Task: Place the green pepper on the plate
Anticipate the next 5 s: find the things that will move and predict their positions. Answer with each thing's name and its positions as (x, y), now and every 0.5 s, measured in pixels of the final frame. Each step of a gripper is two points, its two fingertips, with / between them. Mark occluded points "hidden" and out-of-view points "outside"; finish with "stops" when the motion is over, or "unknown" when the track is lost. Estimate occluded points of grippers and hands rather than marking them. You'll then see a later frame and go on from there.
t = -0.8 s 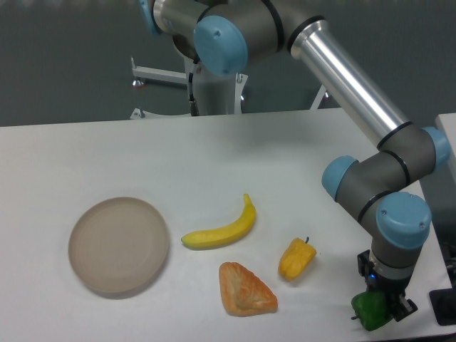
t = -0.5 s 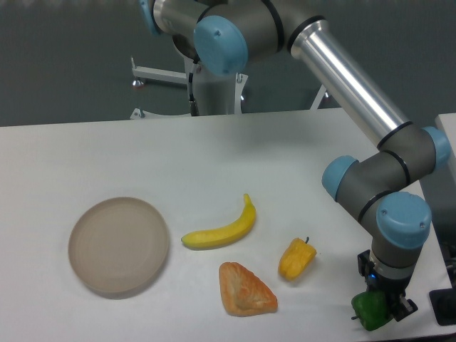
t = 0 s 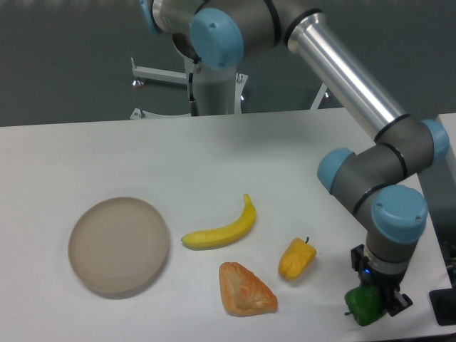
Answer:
green bell pepper: (367, 304) (314, 279) (234, 266) (176, 253) (132, 243) (122, 240) stops
gripper: (384, 310)/(372, 296) (330, 280)/(318, 266) (245, 263)/(233, 252) (176, 248)/(163, 240) (141, 238)/(128, 231) (131, 238)/(118, 231) (132, 237)/(119, 229) (131, 238)/(119, 230) (132, 238)/(118, 229) (137, 239)/(112, 224) (141, 231)/(110, 212)

